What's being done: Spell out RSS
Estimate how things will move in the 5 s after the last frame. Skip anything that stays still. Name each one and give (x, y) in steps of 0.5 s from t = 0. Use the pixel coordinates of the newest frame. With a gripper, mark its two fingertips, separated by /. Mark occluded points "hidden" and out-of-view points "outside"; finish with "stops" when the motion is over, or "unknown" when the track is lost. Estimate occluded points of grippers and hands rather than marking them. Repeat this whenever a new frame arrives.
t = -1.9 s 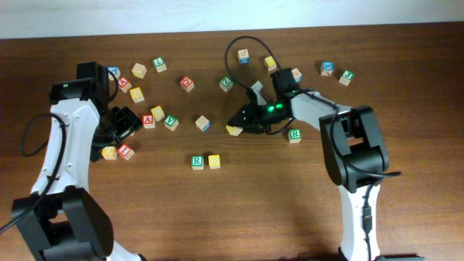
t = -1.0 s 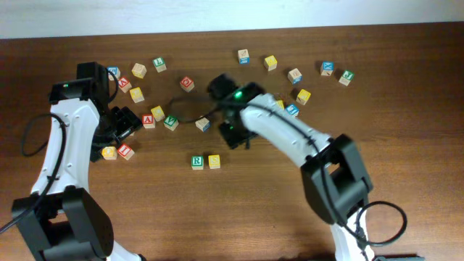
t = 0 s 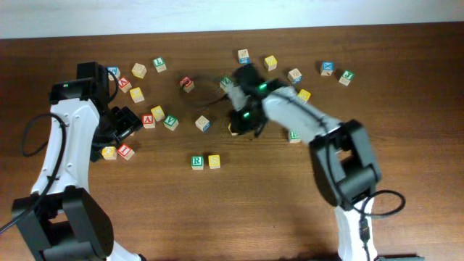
yellow S block: (234, 129) (239, 147) (241, 149) (242, 149) (243, 150) (231, 155) (238, 157) (238, 158) (235, 159) stops
robot's right gripper: (234, 129)/(236, 128) (238, 146)/(242, 148) (259, 144)/(270, 146) (237, 146)/(250, 142) (235, 150)/(248, 146) (229, 145)/(232, 146) (236, 147)/(243, 151) (254, 152)/(267, 151) (246, 155)/(260, 150) (226, 155)/(238, 153) (252, 154)/(252, 154)

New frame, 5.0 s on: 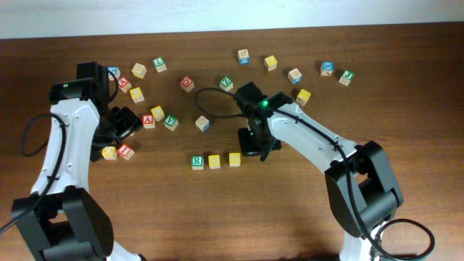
green R block: (197, 162) (197, 162) (197, 162) (197, 162) (197, 162) (197, 162) (197, 162) (204, 162) (217, 160) (220, 160) (226, 160)
yellow S block: (214, 162) (214, 162) (214, 162) (214, 162) (214, 162) (214, 162) (214, 162) (215, 162) (228, 160) (231, 160) (237, 160)
yellow S block: (234, 159) (232, 160) (229, 159) (229, 159) (229, 159) (229, 159) (229, 159) (229, 159) (239, 159) (242, 159) (248, 159)
robot's left gripper: (103, 155)/(134, 132) (103, 155)/(134, 132) (103, 155)/(134, 132) (103, 155)/(134, 132) (112, 149)/(140, 125) (160, 158)/(160, 158) (186, 163)/(186, 163) (195, 164)/(195, 164) (208, 161)/(208, 161) (214, 162)/(214, 162) (217, 162)/(217, 162)
robot's right gripper: (252, 154)/(252, 154) (240, 161)/(240, 161) (237, 160)/(237, 160) (255, 149)/(255, 149) (278, 122)/(311, 129) (285, 141)/(286, 141) (278, 150)/(280, 150) (266, 157)/(266, 157) (264, 158)/(264, 158) stops

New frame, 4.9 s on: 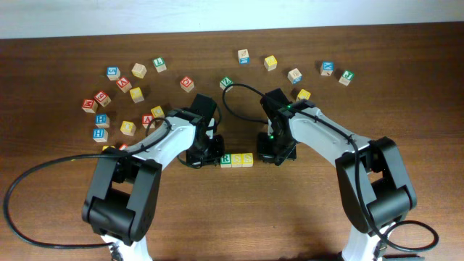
robot's left gripper: (217, 162)/(217, 162) (197, 167)/(198, 166) (156, 157)/(192, 150) (130, 164)/(164, 147) stops
robot's right gripper: (264, 161)/(264, 161) (268, 156)/(268, 156) (304, 161)/(346, 164) (316, 199)/(357, 204) (308, 162)/(347, 163) (318, 156)/(355, 151) (318, 161)/(354, 156) (328, 157)/(366, 154) (325, 155)/(362, 152) (322, 158)/(359, 155) (322, 158)/(359, 155)

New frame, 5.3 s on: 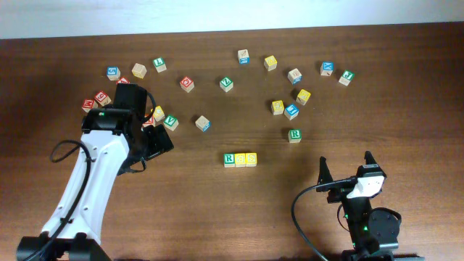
robot's left gripper: (130, 164)/(164, 147) (130, 164)/(164, 147) (130, 161)/(164, 144) (124, 162)/(161, 148) (121, 187)/(158, 175) (116, 176)/(157, 174) (105, 166)/(148, 164) (108, 159)/(151, 159) (103, 170)/(143, 163) stops

